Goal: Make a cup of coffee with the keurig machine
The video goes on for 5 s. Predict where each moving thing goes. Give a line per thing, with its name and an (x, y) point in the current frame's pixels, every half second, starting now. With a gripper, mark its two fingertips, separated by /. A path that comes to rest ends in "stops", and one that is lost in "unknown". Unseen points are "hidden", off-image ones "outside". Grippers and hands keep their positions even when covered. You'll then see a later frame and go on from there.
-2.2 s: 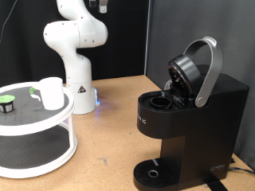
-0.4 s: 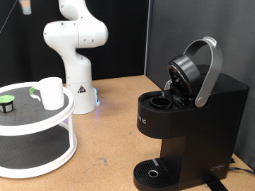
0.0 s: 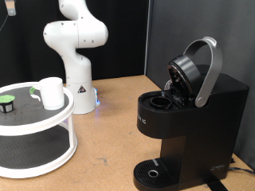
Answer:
white robot gripper: (12, 15)/(12, 10) (13, 21)/(12, 16) (7, 35)/(5, 32) (5, 47)/(2, 45) (5, 60)/(1, 59) (9, 71)/(4, 70) (12, 83)/(4, 83) (14, 94)/(1, 94) (15, 96)/(1, 97) (16, 99)/(0, 101) (17, 102)/(0, 103)

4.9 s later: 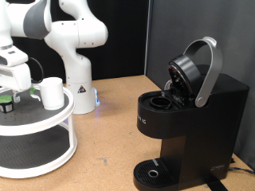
black coffee pod with green top: (6, 104) (5, 104) (4, 102) (2, 92) (3, 85) (15, 78) (27, 72) (57, 60) (70, 60) (84, 44) (102, 40)
white robot gripper: (17, 102)/(0, 103) (15, 102)/(0, 103) (12, 100)/(0, 101) (9, 91)/(0, 92) (9, 83)/(2, 84) (18, 76)/(12, 76) (27, 69)/(22, 69) (54, 57)/(50, 56) (68, 56)/(63, 55) (81, 41)/(76, 41) (101, 36)/(94, 36)

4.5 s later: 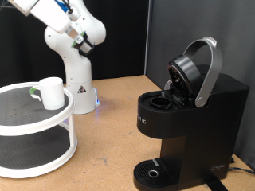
black coffee pod with green top: (84, 44) (102, 40) (118, 37) (127, 42) (138, 51) (149, 67) (152, 79) (153, 88) (156, 95) (159, 97) (162, 98)
white robot gripper: (81, 41)/(76, 41) (101, 36)/(94, 36) (120, 33)/(110, 33) (131, 39)/(119, 38) (144, 50)/(131, 47) (156, 67)/(142, 61) (159, 79)/(146, 73) (160, 89)/(147, 82) (163, 97)/(149, 88) (165, 99)/(150, 90) (169, 101)/(149, 89)

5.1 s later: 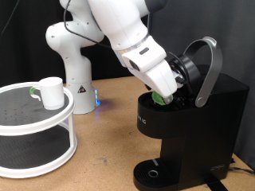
white robot gripper: (169, 102)/(149, 88) (166, 94)/(144, 82) (161, 88)/(139, 77) (156, 87)/(135, 76) (159, 90)/(138, 79) (162, 94)/(141, 81) (168, 89)/(146, 78) (167, 80)/(147, 72) (162, 62)/(144, 56) (158, 41)/(141, 37) (168, 33)/(150, 30)

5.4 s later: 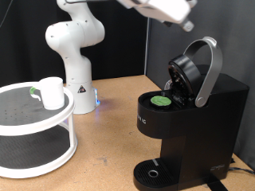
black Keurig lid with silver handle: (194, 72) (194, 72) (194, 72) (194, 72) (194, 72) (194, 72) (191, 72) (187, 72) (182, 74) (179, 76) (177, 80)
white robot gripper: (190, 29)/(169, 25) (221, 19)/(196, 18) (236, 27)/(211, 24) (232, 35)/(221, 34) (225, 41)/(220, 40) (220, 43)/(215, 42) (214, 42)/(210, 41) (207, 41)/(203, 40) (196, 41)/(192, 40) (186, 45)/(182, 44) (176, 51)/(172, 50)

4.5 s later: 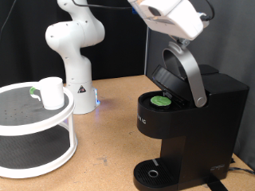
black Keurig lid with silver handle: (179, 76) (177, 80) (174, 84) (173, 88) (171, 92) (171, 93) stops
white robot gripper: (186, 45)/(182, 44) (176, 51)/(172, 50) (167, 58)/(163, 57) (159, 70)/(155, 69) (152, 83)/(148, 81) (152, 84)/(148, 83) (152, 86)/(148, 84) (151, 87)/(147, 86) (148, 78)/(144, 77) (144, 69)/(141, 68) (141, 60)/(137, 59)

